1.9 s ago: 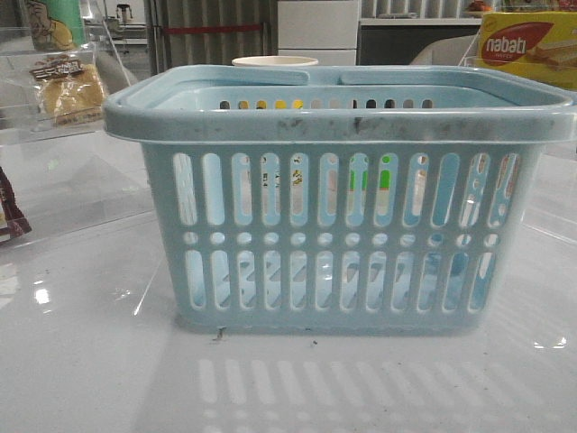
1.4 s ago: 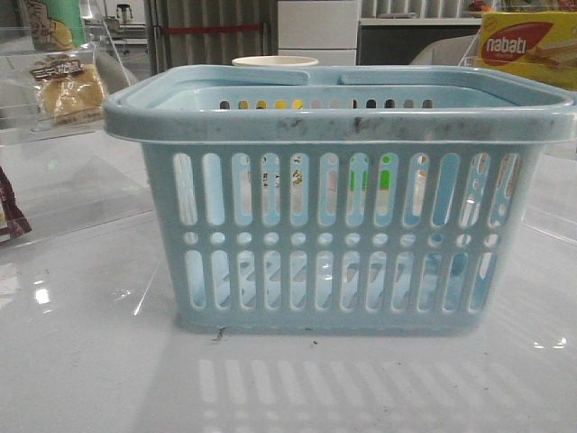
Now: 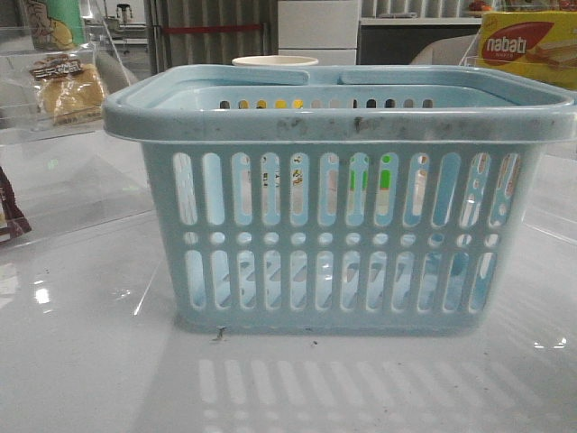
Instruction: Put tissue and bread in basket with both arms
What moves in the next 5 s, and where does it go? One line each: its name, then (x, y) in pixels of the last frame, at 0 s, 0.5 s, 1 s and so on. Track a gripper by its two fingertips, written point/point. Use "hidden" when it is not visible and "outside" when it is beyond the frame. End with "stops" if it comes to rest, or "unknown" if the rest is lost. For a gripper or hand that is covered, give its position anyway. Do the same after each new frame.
black tissue pack: hidden hidden hidden hidden hidden hidden hidden hidden hidden (370, 112) (397, 228)

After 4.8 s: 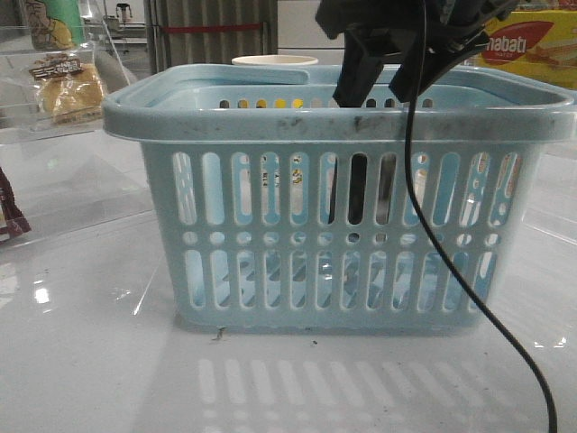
black tissue pack: (363, 188) (442, 281) stops
left gripper: outside outside outside outside outside outside (55, 62)/(1, 66) (77, 81)/(9, 84) (73, 89)/(21, 91) (68, 96)/(33, 97) outside
right gripper: (345, 103)/(401, 97) (361, 38)/(421, 31) outside outside outside outside outside outside outside outside outside

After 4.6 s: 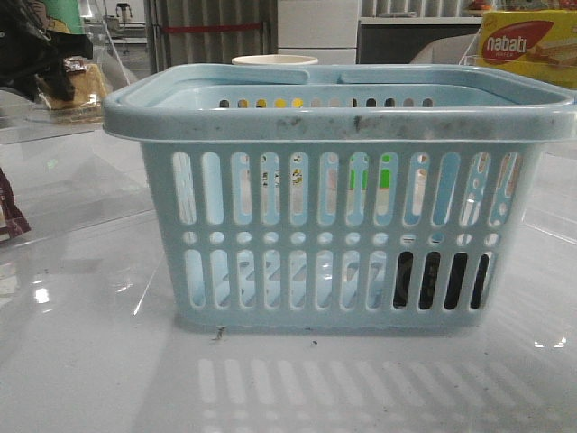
bread in clear wrapper: (72, 88) hidden hidden (311, 11) (329, 69) (321, 149) (297, 222) (293, 235) stops
left gripper: (68, 97)/(35, 98) outside outside outside (313, 85)/(293, 80) (318, 102)/(290, 94) (326, 103)/(284, 92) (318, 33)/(273, 23) outside outside outside

